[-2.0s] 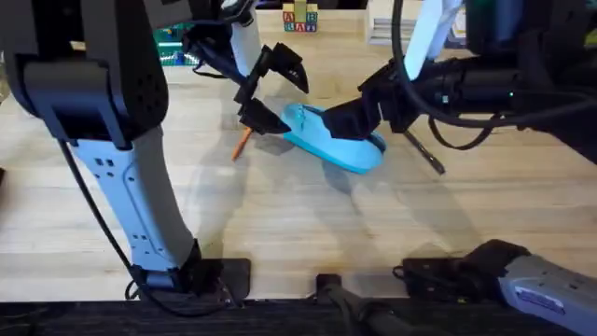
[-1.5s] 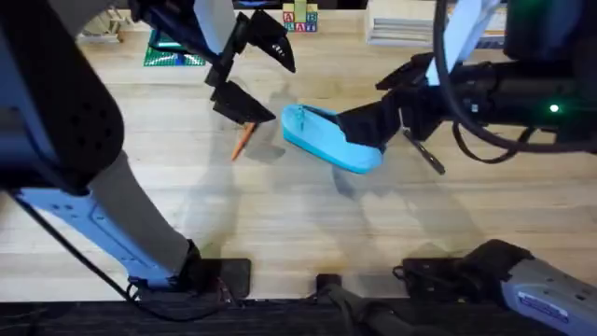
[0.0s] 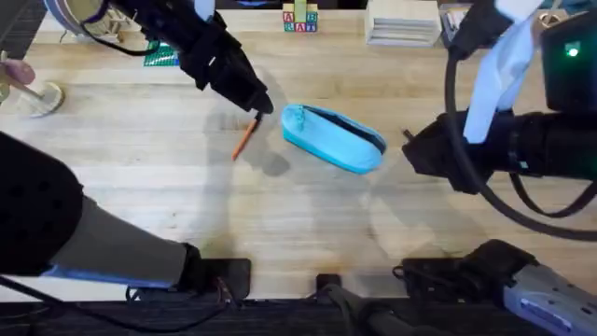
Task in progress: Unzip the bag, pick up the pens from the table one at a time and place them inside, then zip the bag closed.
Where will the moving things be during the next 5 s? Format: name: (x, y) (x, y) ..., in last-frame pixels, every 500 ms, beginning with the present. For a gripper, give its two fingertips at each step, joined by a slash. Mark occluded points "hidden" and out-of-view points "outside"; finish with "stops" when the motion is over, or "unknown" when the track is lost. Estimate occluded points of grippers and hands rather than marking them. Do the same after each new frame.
robot's right gripper: (405, 143)/(405, 143) (406, 146)/(406, 146) (413, 140)/(413, 140) (404, 132)/(404, 132) (376, 139)/(376, 138) (371, 137)/(371, 137) (368, 143)/(368, 143) (359, 156)/(374, 130) (359, 154)/(374, 130) (369, 143)/(390, 117) (404, 135)/(440, 99)

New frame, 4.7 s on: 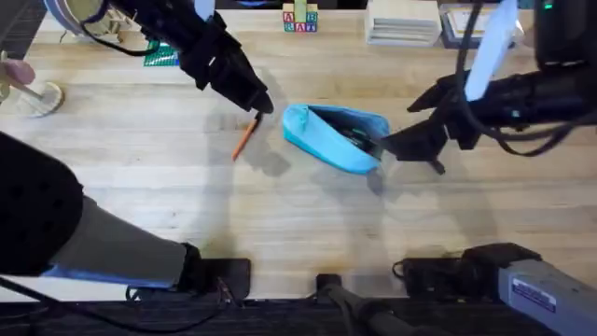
black pen: (424, 151) (424, 151) (424, 151) (424, 151) (424, 151) (424, 151) (424, 151) (424, 151) (424, 150) (431, 140) (427, 126)
robot's right gripper: (381, 137)/(408, 107) (417, 134)/(460, 97) (441, 151)/(494, 127) (433, 155)/(481, 134) (424, 162)/(465, 141) (415, 150)/(450, 138) (406, 150)/(432, 140) (408, 151)/(432, 138) (421, 147)/(422, 147) (424, 141)/(424, 141) (448, 112)/(449, 112)

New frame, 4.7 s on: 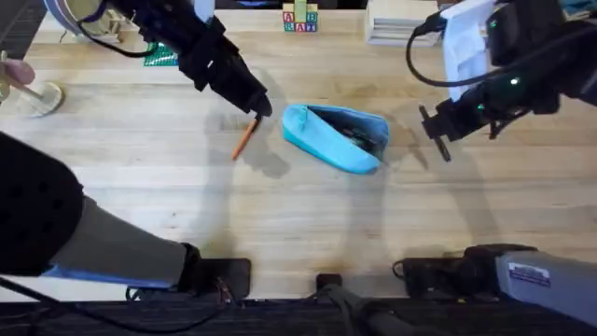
black pen: (435, 133) (422, 121) (410, 110) (394, 103) (368, 113) (359, 117) (356, 126) (353, 135) stops
robot's left gripper: (257, 84)/(274, 106) (257, 84)/(274, 106) (257, 84)/(274, 106) (257, 84)/(274, 106) (257, 84)/(274, 106) (257, 84)/(274, 106) (257, 84)/(274, 106) (257, 84)/(274, 106) (257, 84)/(274, 106) (252, 86)/(269, 110) (228, 79)/(257, 98)
robot's right gripper: (432, 129)/(432, 129) (459, 103)/(460, 103) (430, 99)/(431, 99) (394, 109)/(394, 109) (364, 115)/(364, 115) (356, 118)/(356, 118) (354, 132)/(354, 131) (350, 147)/(359, 118) (349, 148)/(362, 114) (376, 126)/(404, 84) (405, 150)/(440, 97)

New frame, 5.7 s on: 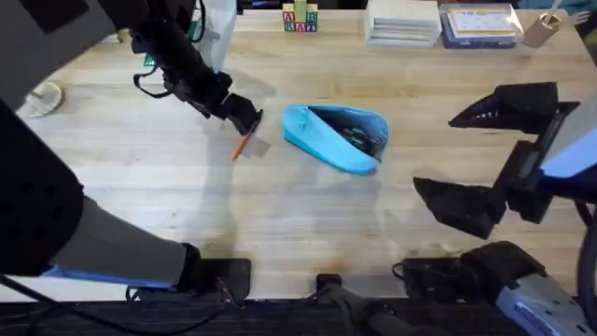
orange pen with black grip: (247, 134) (247, 134) (247, 134) (247, 134) (247, 134) (247, 134) (245, 133) (242, 133) (237, 105) (237, 78) (259, 71)
robot's left gripper: (213, 115)/(247, 129) (224, 121)/(257, 136) (222, 125)/(257, 138) (224, 130)/(258, 145) (225, 122)/(259, 138) (227, 126)/(260, 142) (238, 132)/(253, 139) (243, 134)/(243, 134) (239, 110)/(239, 110) (235, 82)/(235, 82) (246, 77)/(246, 77)
robot's right gripper: (415, 175)/(449, 122) (415, 175)/(450, 122) (415, 175)/(450, 122) (415, 175)/(450, 122) (415, 175)/(450, 122) (415, 175)/(450, 122) (415, 175)/(450, 122) (415, 175)/(450, 122) (415, 175)/(450, 122) (415, 176)/(450, 123) (414, 182)/(451, 139)

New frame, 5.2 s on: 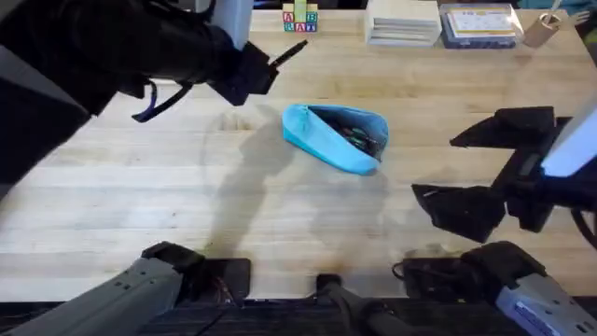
orange pen with black grip: (268, 68) (312, 64) (349, 65) (352, 85) (355, 103) (350, 112) (346, 121) (346, 131) stops
robot's left gripper: (266, 70)/(266, 71) (301, 64)/(301, 65) (349, 66)/(349, 67) (356, 90)/(356, 91) (352, 103)/(352, 103) (348, 117)/(348, 117) (344, 120)/(344, 120) (340, 103)/(349, 139) (341, 97)/(352, 133) (341, 53)/(358, 98) (281, 54)/(307, 96)

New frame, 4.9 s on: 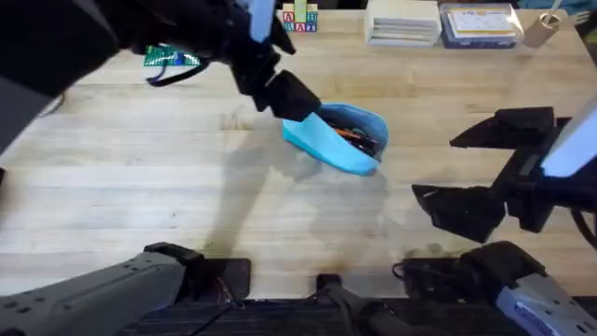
robot's left gripper: (296, 52)/(320, 96) (243, 57)/(274, 91) (243, 57)/(274, 91) (235, 62)/(267, 95) (202, 57)/(239, 84) (194, 56)/(232, 81) stops
robot's right gripper: (414, 182)/(451, 140) (414, 182)/(451, 140) (414, 182)/(451, 140) (414, 182)/(451, 140) (414, 182)/(451, 140) (412, 160)/(454, 129) (412, 153)/(455, 134) (405, 142)/(447, 141) (364, 138)/(412, 137) (322, 135)/(376, 137) (315, 131)/(369, 141)

